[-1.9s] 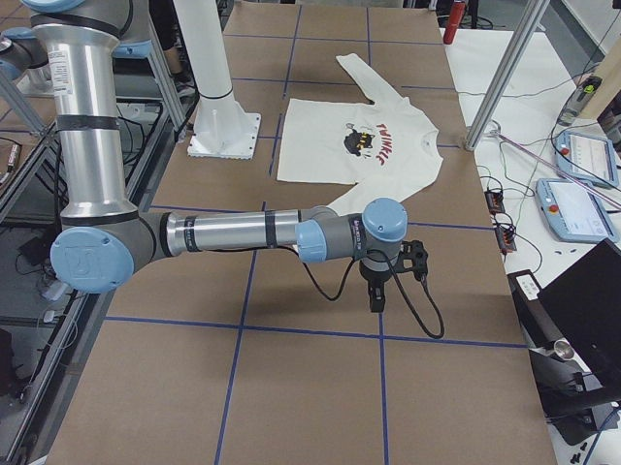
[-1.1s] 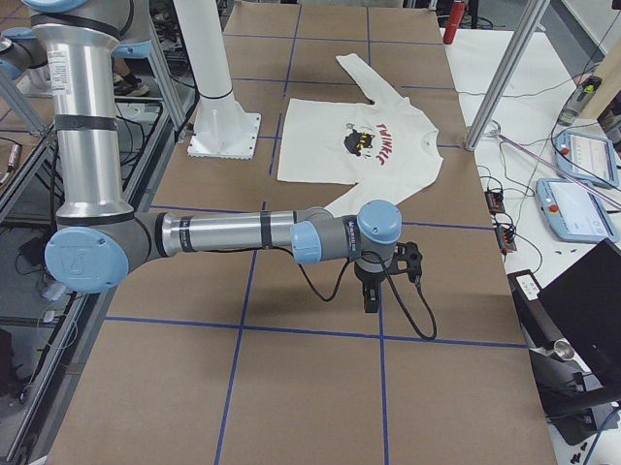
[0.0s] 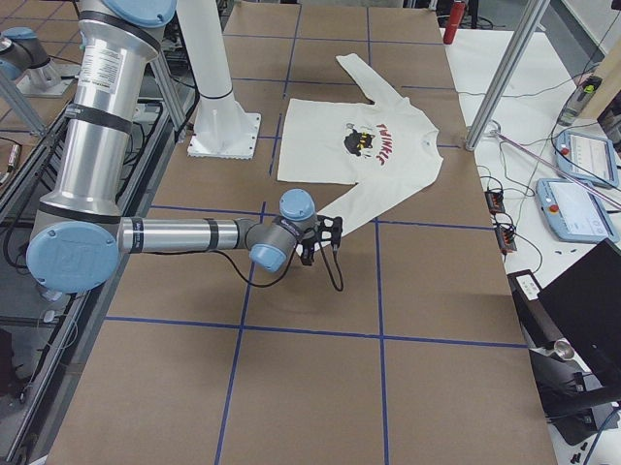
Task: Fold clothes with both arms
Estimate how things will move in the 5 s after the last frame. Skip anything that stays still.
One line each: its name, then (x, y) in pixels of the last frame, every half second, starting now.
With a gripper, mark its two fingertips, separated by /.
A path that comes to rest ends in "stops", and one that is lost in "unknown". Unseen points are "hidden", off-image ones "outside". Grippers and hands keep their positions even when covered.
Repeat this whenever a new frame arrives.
robot's left gripper: outside outside outside outside outside outside outside outside/(359, 0) outside/(359, 1) outside/(357, 4) (358, 14)/(356, 20)
robot's right gripper: (315, 235)/(312, 259) (307, 235)/(300, 257) (304, 241)/(298, 261) (304, 246)/(299, 263) (304, 250)/(301, 257) (304, 244)/(303, 245) (330, 179)/(330, 180) (371, 103)/(371, 103) (380, 82)/(380, 82) (376, 80)/(374, 85) (381, 69)/(372, 87)

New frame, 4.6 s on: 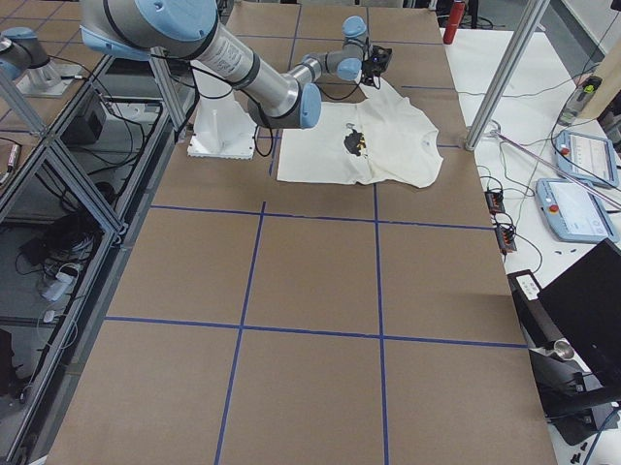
robot's left gripper: outside/(357, 5) (358, 17)/(356, 24) (357, 28)/(356, 35) (356, 35)/(356, 42) (356, 46)/(357, 51) (354, 52)/(355, 58) (353, 55)/(354, 59) (354, 58)/(354, 58) (356, 57)/(356, 57) (370, 67)/(370, 67) (377, 103)/(377, 103)
robot's right gripper: (377, 78)/(374, 85) (380, 73)/(371, 92) (381, 105)/(370, 126) (386, 139)/(373, 162) (383, 150)/(371, 173) (383, 151)/(370, 174) (382, 150)/(370, 173) (381, 147)/(369, 170) (380, 146)/(368, 169) (372, 164)/(362, 188) (362, 186)/(354, 212)

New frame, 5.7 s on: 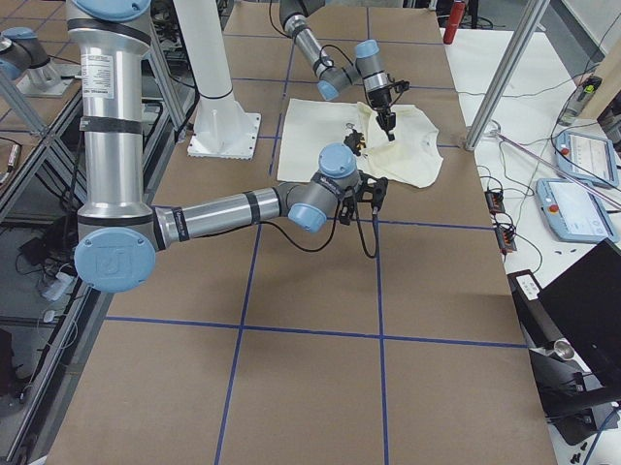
robot's left gripper: (392, 141)/(392, 141) (391, 135)/(396, 133) (374, 113)/(382, 109) (372, 92)/(375, 92) (373, 80)/(374, 82) stops
robot's right gripper: (360, 191)/(351, 218) (360, 190)/(352, 217) (354, 166)/(344, 189) (335, 141)/(323, 161) (304, 136)/(292, 154) (291, 151)/(277, 166) (286, 160)/(273, 173) (283, 165)/(270, 177) (283, 169)/(272, 180) (285, 173)/(274, 183) (283, 177)/(278, 181)

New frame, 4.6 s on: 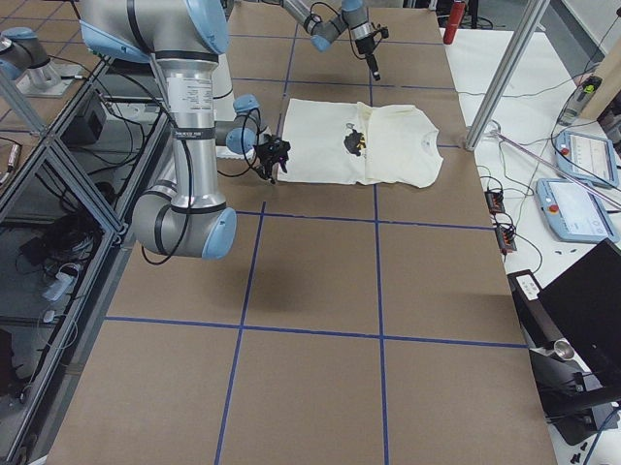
robot's left gripper: (376, 78)/(377, 81) (376, 78)/(378, 81) (370, 75)/(372, 77) (333, 80)/(338, 81) (300, 91)/(307, 97) (294, 95)/(301, 102) (293, 97)/(299, 104) (293, 98)/(298, 105) (292, 99)/(296, 105) (293, 102)/(293, 102) (289, 96)/(289, 96)
robot's right gripper: (285, 173)/(274, 183) (282, 177)/(279, 180) (280, 171)/(280, 171) (281, 165)/(281, 165) stops

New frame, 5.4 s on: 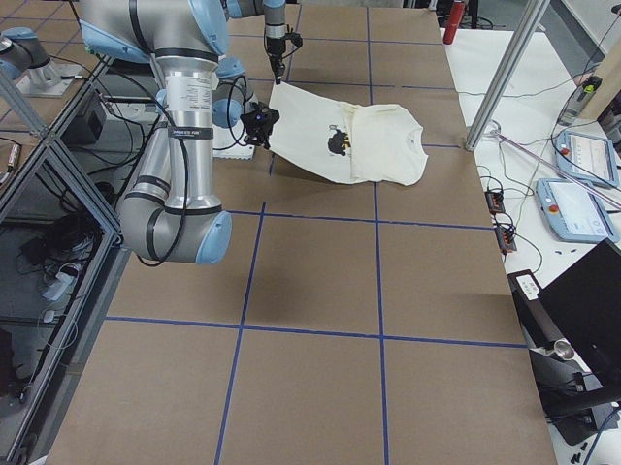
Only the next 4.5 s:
cream long-sleeve shirt: (345, 137) (357, 140) (368, 142) (375, 142) (381, 142) stops
robot's left gripper: (278, 85)/(278, 85) (303, 83)/(303, 83) (350, 80)/(350, 80) (376, 78)/(376, 79) (393, 91)/(393, 92) (400, 97)/(400, 97) (400, 98)/(401, 98) (396, 92)/(403, 95) (387, 83)/(393, 84) (384, 78)/(389, 79)
robot's right gripper: (269, 149)/(268, 149) (298, 143)/(297, 144) (354, 147)/(354, 147) (391, 157)/(391, 157) (403, 168)/(402, 168) (405, 171)/(405, 172) (406, 169)/(405, 170) (409, 147)/(401, 159) (380, 149)/(370, 163) (351, 163)/(341, 176)

